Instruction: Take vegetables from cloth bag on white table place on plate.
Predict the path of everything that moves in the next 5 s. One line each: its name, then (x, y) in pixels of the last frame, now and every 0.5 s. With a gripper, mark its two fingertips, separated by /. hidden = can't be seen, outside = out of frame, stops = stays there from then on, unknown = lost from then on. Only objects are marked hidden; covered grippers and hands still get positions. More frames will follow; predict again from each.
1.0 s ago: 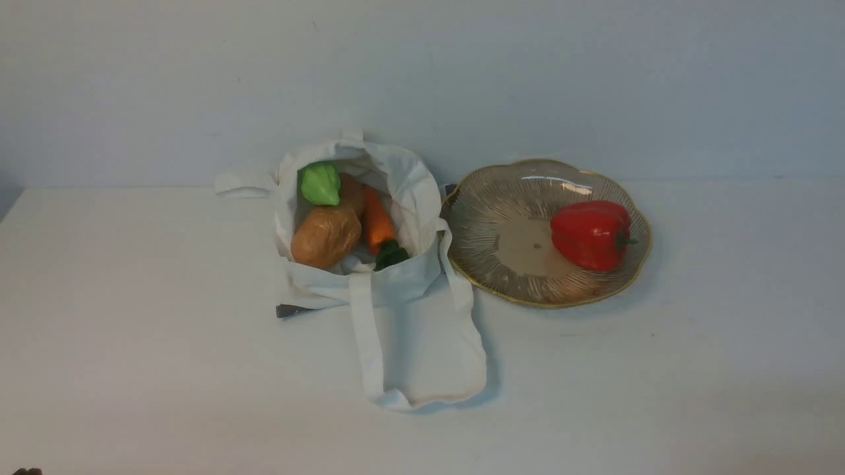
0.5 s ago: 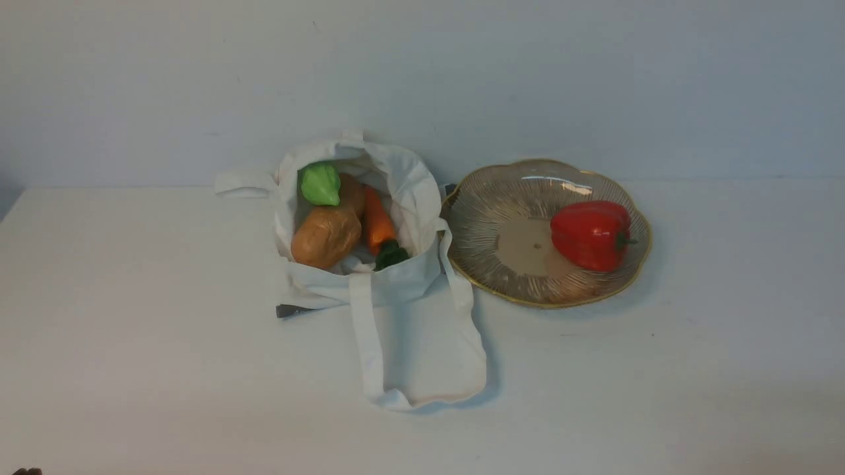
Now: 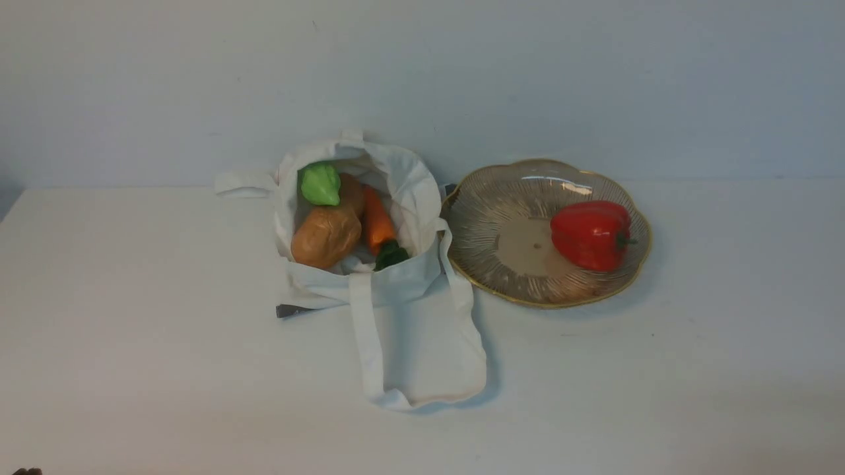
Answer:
light brown potato: (326, 236) (326, 236) (326, 236) (326, 236) (326, 236) (325, 237) (338, 222) (376, 181) (461, 200) (526, 236) (515, 237)
green ridged gourd: (318, 186) (318, 186) (318, 186) hidden hidden hidden hidden (323, 216) (322, 220) stops
robot's left gripper: outside outside (91, 435)/(91, 435) (137, 333)/(141, 332) (266, 217)/(310, 218) (297, 218)/(342, 235) (308, 223)/(343, 237) (306, 203)/(346, 212) (478, 181)/(518, 178) (507, 225)/(557, 218) (463, 135)/(470, 136)

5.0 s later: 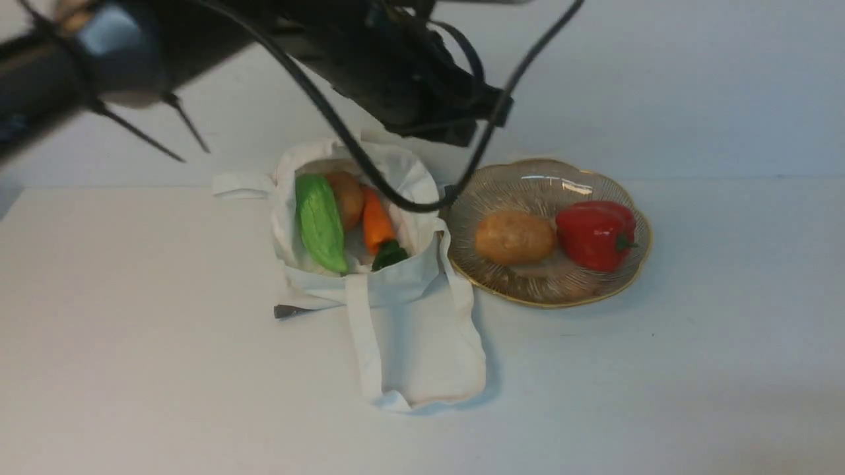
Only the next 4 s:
robot's left gripper: (463, 135)/(470, 136) (236, 139)/(236, 139) (238, 364)/(238, 364) (231, 460)/(231, 460) (132, 445)/(132, 445) (43, 474)/(43, 474) outside stops

